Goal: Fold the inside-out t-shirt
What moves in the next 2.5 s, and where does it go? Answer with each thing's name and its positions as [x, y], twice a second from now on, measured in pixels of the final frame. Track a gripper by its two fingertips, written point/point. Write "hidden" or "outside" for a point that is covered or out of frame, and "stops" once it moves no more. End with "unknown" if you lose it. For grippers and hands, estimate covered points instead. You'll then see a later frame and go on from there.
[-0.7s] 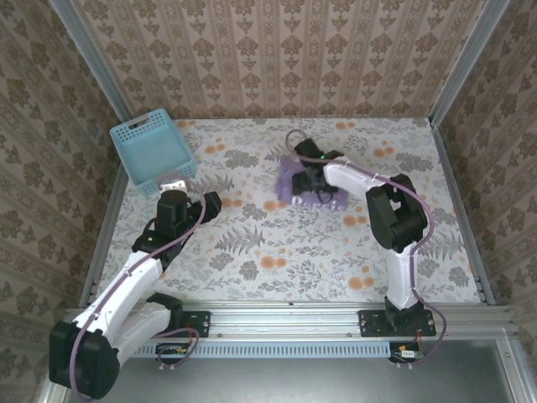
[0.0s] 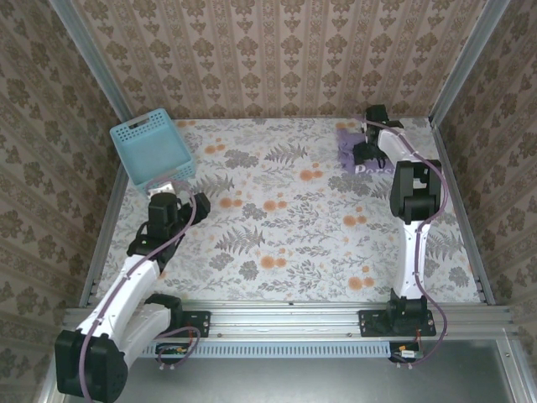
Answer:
folded purple t-shirt: [372, 152] [394, 144] stops
robot's left gripper: [179, 208]/[201, 198] [176, 210]/[200, 199] [168, 204]/[195, 191] [147, 204]/[178, 196] [155, 204]/[185, 201] [157, 192]/[186, 189]
robot's right gripper: [363, 160]/[387, 154] [387, 151]/[412, 146] [380, 148]/[407, 142] [358, 185]/[388, 183] stops

